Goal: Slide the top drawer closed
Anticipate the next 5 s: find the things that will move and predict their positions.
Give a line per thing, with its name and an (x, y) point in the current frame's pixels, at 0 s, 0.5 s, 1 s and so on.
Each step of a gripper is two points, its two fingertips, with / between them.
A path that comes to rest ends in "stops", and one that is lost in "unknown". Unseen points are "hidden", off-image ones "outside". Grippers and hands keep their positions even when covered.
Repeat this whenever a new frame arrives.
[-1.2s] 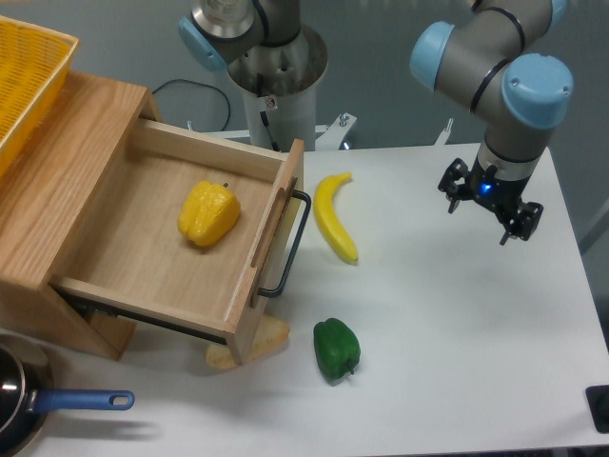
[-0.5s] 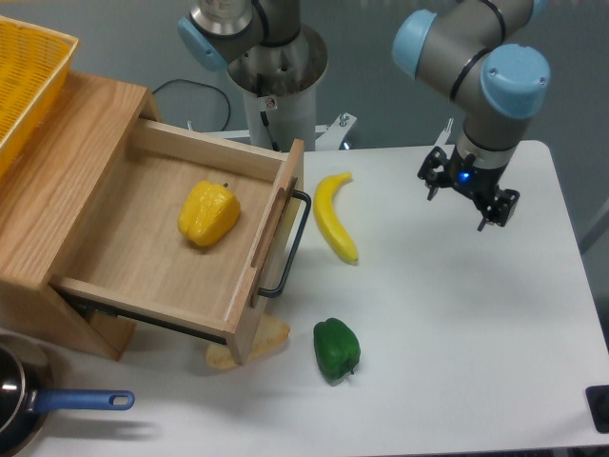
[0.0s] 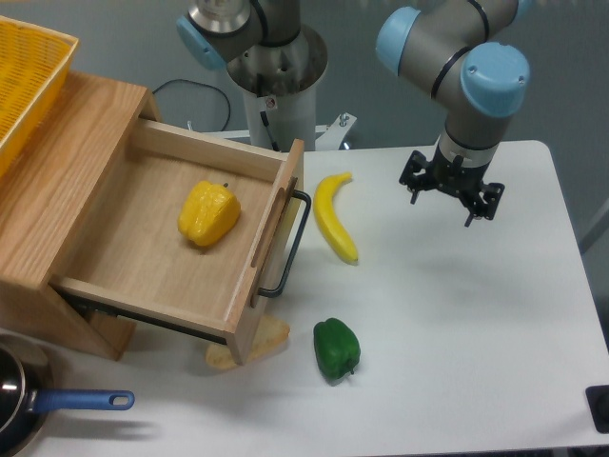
wooden top drawer: (181, 233) (181, 233) (181, 233) (181, 233) (179, 233) (158, 227) (132, 220) (93, 209) (53, 199) (26, 190) (18, 189)
yellow bell pepper: (208, 213) (208, 213) (208, 213) (208, 213) (207, 213) (187, 207) (163, 201) hidden hidden hidden hidden
gripper: (466, 221)/(415, 202) (414, 243)/(409, 241) (369, 246)/(369, 246) (329, 226)/(329, 226) (312, 228)/(312, 228) (293, 231)/(293, 231) (259, 232)/(259, 232) (213, 230)/(213, 230) (172, 225)/(172, 225) (139, 217)/(139, 217) (136, 215)/(136, 215)

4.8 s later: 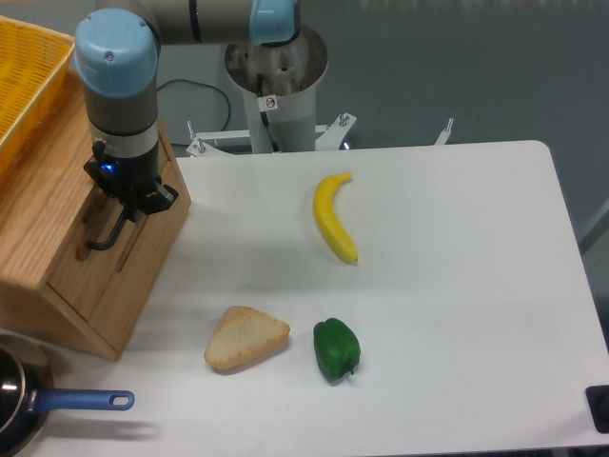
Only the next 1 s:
gripper: (136, 216)/(136, 216) (155, 220)/(148, 217) (350, 220)/(291, 208)

